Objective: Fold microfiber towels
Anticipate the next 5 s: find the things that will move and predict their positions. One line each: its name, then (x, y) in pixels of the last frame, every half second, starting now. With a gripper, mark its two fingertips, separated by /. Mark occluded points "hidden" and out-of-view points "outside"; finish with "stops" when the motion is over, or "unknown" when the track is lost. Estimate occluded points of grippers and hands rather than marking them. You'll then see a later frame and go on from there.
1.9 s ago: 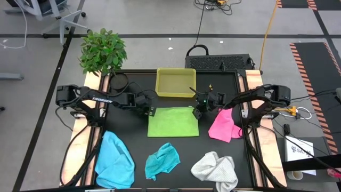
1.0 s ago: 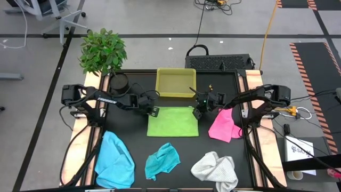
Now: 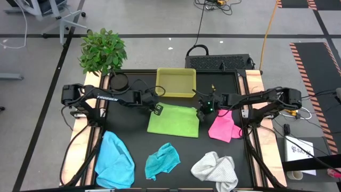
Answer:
green microfiber towel: (174, 121) (173, 121) (173, 121) (173, 121) (173, 121) (173, 119) (174, 118) (175, 120) (175, 125) (174, 129) (173, 131)
left gripper: (159, 103)/(159, 105) (158, 104)/(158, 106) (158, 105)/(158, 106) (158, 105)/(157, 107) (158, 105)/(157, 107) (158, 105)/(157, 106) (158, 104)/(157, 105) (155, 108)/(155, 110) (153, 115)/(152, 117) (150, 121)/(149, 123) (148, 125)/(147, 127)
right gripper: (197, 109)/(198, 111) (197, 109)/(197, 111) (196, 109)/(197, 111) (195, 109)/(196, 111) (195, 109)/(196, 110) (196, 109)/(196, 110) (196, 109)/(197, 110) (198, 114)/(199, 116) (199, 124)/(199, 125) (197, 130)/(198, 131) (196, 132)/(196, 134)

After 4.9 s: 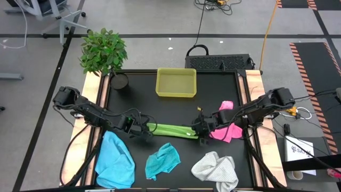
left gripper: (148, 124)/(147, 126) (149, 127)/(148, 129) (150, 122)/(150, 125) (151, 122)/(150, 126) (152, 121)/(151, 127) (153, 121)/(151, 128) (153, 121)/(151, 129) (153, 122)/(152, 129) (153, 123)/(152, 127) (154, 122)/(153, 125) (154, 121)/(153, 123)
right gripper: (196, 132)/(196, 134) (196, 131)/(196, 133) (197, 130)/(198, 134) (196, 128)/(197, 133) (196, 126)/(197, 132) (194, 125)/(196, 132) (193, 125)/(195, 133) (192, 126)/(193, 133) (195, 127)/(196, 132) stops

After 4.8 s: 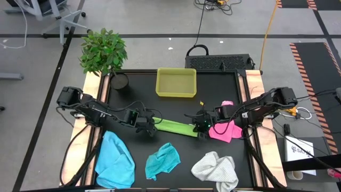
green microfiber towel: (174, 127) (175, 123) (176, 118) stops
left gripper: (154, 122)/(153, 124) (155, 119)/(154, 121) (156, 117)/(156, 119) stops
right gripper: (195, 128)/(196, 130) (196, 121)/(196, 123) (196, 114)/(197, 116) (194, 115)/(195, 117) (194, 116)/(195, 119) (194, 114)/(196, 120) (198, 113)/(199, 121) (196, 113)/(197, 121) (195, 113)/(196, 119) (196, 114)/(197, 117) (197, 113)/(197, 115)

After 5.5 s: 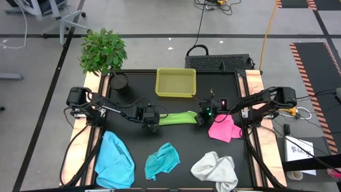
green microfiber towel: (177, 118) (177, 118) (178, 117) (176, 115) (175, 114) (174, 113) (175, 113) (180, 114) (182, 114) (182, 115) (191, 113)
left gripper: (159, 117)/(158, 123) (159, 118)/(158, 122) (160, 118)/(160, 121) (163, 116)/(162, 118) (160, 112)/(159, 114) (157, 112)/(156, 114) (155, 112)/(155, 114) (160, 112)/(160, 115) (163, 110)/(162, 115) stops
right gripper: (196, 114)/(197, 116) (196, 114)/(197, 116) (197, 112)/(197, 114) (192, 110)/(192, 113) (190, 110)/(191, 112) (191, 109)/(192, 111) (194, 108)/(195, 110) (200, 110)/(200, 112) (200, 109)/(201, 112) (201, 110)/(202, 112) (209, 108)/(209, 111)

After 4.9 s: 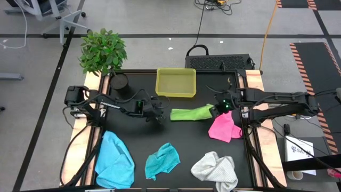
green microfiber towel: (192, 113) (186, 114) (180, 114) (179, 113) (177, 112) (174, 113) (170, 113) stops
right gripper: (210, 108)/(211, 110) (201, 109)/(202, 111) (192, 109)/(192, 111) (190, 108)/(191, 110) (185, 107)/(185, 109) (175, 110)/(176, 112) (171, 111)/(171, 113) (169, 109)/(169, 111) (166, 109)/(167, 111) (165, 108)/(166, 111) (167, 107)/(170, 112)

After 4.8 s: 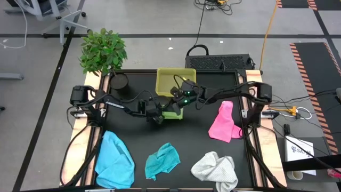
right gripper: (166, 106)/(169, 111) (169, 108)/(171, 114) (170, 110)/(171, 116) (169, 110)/(170, 116) (170, 110)/(171, 116) (175, 109)/(175, 116) (177, 108)/(177, 115) (174, 108)/(174, 113) (171, 110)/(172, 114) stops

